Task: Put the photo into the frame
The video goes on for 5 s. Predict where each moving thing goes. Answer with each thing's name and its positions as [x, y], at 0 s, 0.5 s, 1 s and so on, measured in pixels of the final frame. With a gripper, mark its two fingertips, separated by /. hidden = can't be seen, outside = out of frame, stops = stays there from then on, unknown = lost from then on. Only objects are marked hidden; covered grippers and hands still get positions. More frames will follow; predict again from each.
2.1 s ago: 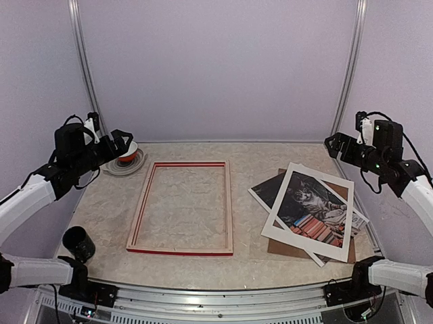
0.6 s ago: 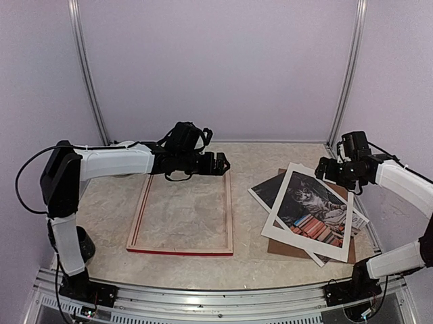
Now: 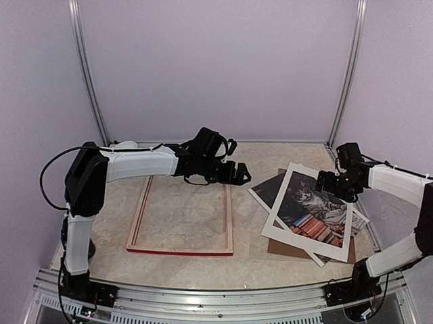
robot's left gripper: [229, 180]/[250, 180] [239, 193]/[259, 193] [242, 204]/[262, 205] [247, 208]/[266, 208] [251, 210]/[270, 207] [246, 208]/[265, 199] [252, 209]/[270, 198] [257, 211]/[272, 199] [255, 207]/[266, 197] stops
robot's right gripper: [316, 186]/[339, 195] [319, 191]/[340, 201] [319, 194]/[341, 204] [317, 196]/[338, 206] [316, 198]/[336, 208] [314, 199]/[335, 209] [314, 199]/[334, 210] [313, 200]/[333, 211] stops

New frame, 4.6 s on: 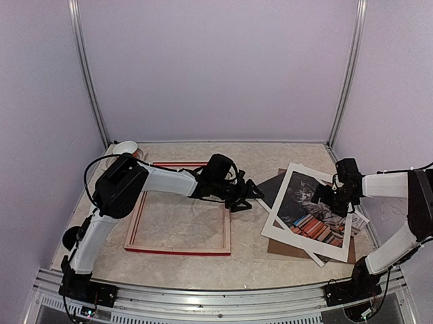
clear acrylic sheet: [300, 215] [300, 214] [300, 214] [299, 213] [290, 207] [250, 205] [229, 207] [215, 206] [206, 204] [202, 203] [200, 204]
robot's left gripper: [251, 208]/[263, 197] [256, 208]/[268, 197] [260, 207]/[267, 200] [264, 203]/[264, 203] [252, 190]/[252, 190] [216, 185]/[216, 185] [189, 190]/[189, 190] [174, 194]/[174, 193] [165, 193]/[166, 193] [160, 194]/[165, 192] [160, 198]/[164, 196]
robot's right gripper: [312, 200]/[332, 211] [311, 199]/[330, 210] [310, 198]/[329, 209] [310, 198]/[329, 209] [316, 175]/[335, 187] [308, 181]/[328, 191] [285, 187]/[306, 195] [255, 184]/[275, 190] [243, 186]/[263, 193] [232, 192]/[250, 199] [224, 193]/[242, 198]

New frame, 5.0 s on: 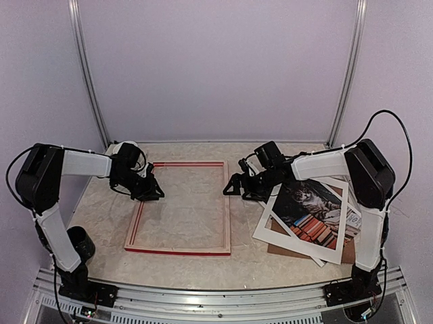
clear acrylic sheet: [200, 204] [198, 204] [196, 204] [194, 203] [192, 202] [190, 201] [186, 199] [183, 194] stops
robot's left gripper: [159, 198]/[164, 196] [156, 197]/[161, 195] [152, 196]/[156, 194] [150, 194]/[155, 191] [150, 194]/[155, 192] [147, 190]/[152, 187] [141, 189]/[146, 186] [137, 190]/[143, 187] [139, 194]/[144, 190] stops
robot's right gripper: [224, 193]/[242, 198] [219, 201]/[237, 204] [218, 203]/[237, 205] [224, 202]/[236, 207] [233, 208]/[235, 210] [233, 209]/[233, 209] [231, 202]/[231, 202] [228, 192]/[228, 192] [227, 186]/[227, 186] [225, 189]/[225, 189] [223, 193]/[223, 193]

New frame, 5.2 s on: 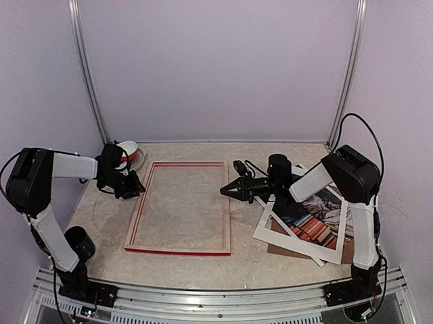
clear acrylic sheet: [182, 195] [182, 197] [181, 200] [180, 199] [179, 197] [179, 199] [179, 201] [179, 203] stops
robot's left gripper: [140, 194]/[145, 190] [141, 194]/[146, 191] [145, 197]/[149, 194] [144, 197]/[149, 194] [136, 182]/[141, 178] [139, 194]/[143, 191] stops
robot's right gripper: [221, 192]/[221, 192] [218, 197]/[218, 197] [217, 201]/[217, 201] [216, 199]/[216, 199] [216, 196]/[216, 196] [216, 195]/[216, 195] [216, 197]/[216, 197] [213, 194]/[213, 200] [211, 197]/[213, 204] [208, 192]/[215, 199] [215, 193]/[227, 197]

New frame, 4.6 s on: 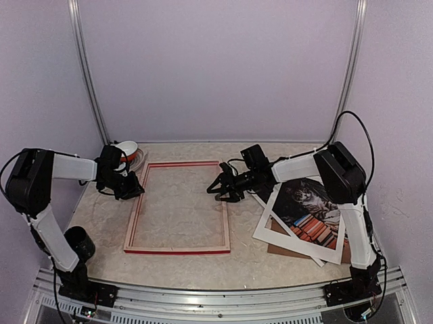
clear acrylic sheet: [179, 205] [179, 205] [179, 205] [179, 205] [182, 205] [189, 205] stops
red wooden picture frame: [179, 207] [179, 207] [179, 207] [179, 207] [183, 207] [189, 207] stops
robot's left gripper: [140, 194]/[144, 191] [140, 194]/[144, 191] [145, 197]/[148, 195] [136, 187]/[140, 184] [137, 195]/[141, 192] [145, 193]/[149, 189] [173, 149]/[182, 145] [224, 170]/[232, 167] [244, 177]/[252, 175] [248, 190]/[259, 190] [253, 203]/[268, 204]
robot's right gripper: [208, 192]/[216, 199] [216, 193]/[229, 197] [236, 183]/[251, 186] [262, 185]/[277, 190] [285, 179]/[304, 189] [308, 184]/[325, 199] [331, 179]/[346, 196] [339, 181]/[355, 198] [335, 186]/[351, 203] [337, 178]/[352, 194] [339, 173]/[355, 188]

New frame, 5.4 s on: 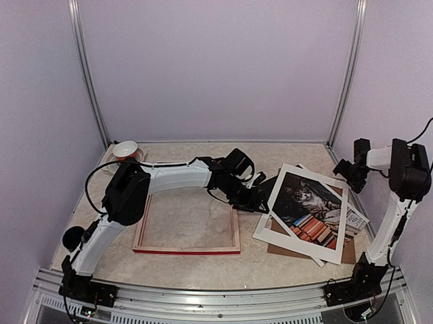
white mat border: [306, 213] [306, 213] [306, 213] [306, 213] [306, 213] [305, 213] [305, 212] [298, 206] [277, 197] [246, 198] [224, 199]
robot's left gripper: [254, 213]/[268, 213] [261, 221]/[273, 218] [261, 222]/[271, 216] [261, 222]/[271, 214] [261, 221]/[271, 213] [264, 218]/[271, 209] [267, 212]/[270, 209] [266, 211]/[266, 211] [243, 191]/[243, 191] [206, 201]/[206, 201] [174, 209]/[175, 209]
robot's right gripper: [337, 174]/[352, 188] [336, 174]/[352, 188] [334, 173]/[349, 187] [335, 174]/[350, 188] [333, 173]/[347, 188] [331, 171]/[344, 186] [330, 171]/[344, 185] [330, 171]/[344, 187] [325, 163]/[342, 177] [301, 160]/[321, 169] [271, 167]/[292, 172]

